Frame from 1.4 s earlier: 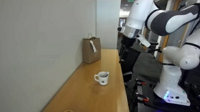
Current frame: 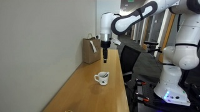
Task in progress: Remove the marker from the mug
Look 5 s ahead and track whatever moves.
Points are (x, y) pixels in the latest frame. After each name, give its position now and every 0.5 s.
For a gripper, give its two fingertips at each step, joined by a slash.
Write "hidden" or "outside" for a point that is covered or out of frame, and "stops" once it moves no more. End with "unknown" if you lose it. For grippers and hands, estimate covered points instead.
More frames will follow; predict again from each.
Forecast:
white marker with dark cap: (105, 76) (105, 76) (105, 76) (105, 76) (105, 76) (105, 76) (104, 76) (104, 76) (104, 76) (103, 74) (104, 65)
gripper: (104, 58)/(105, 62) (102, 65)/(103, 70) (103, 68)/(104, 73) (106, 71)/(107, 75) (106, 71)/(107, 75) (105, 72)/(106, 75) (103, 73)/(104, 75) (103, 75)/(105, 78) (105, 76)/(106, 77) (104, 73)/(105, 74) (106, 63)/(107, 64)

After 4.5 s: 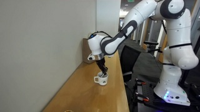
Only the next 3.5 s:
white marker with dark cap: (103, 74) (104, 66) (104, 59) (103, 64) (102, 68) (102, 73) stops
gripper: (104, 74)/(105, 75) (105, 64)/(106, 65) (105, 59)/(106, 60) (104, 65)/(104, 66) (103, 68)/(103, 69) (102, 66)/(102, 70) (105, 61)/(104, 65) (106, 58)/(106, 63)

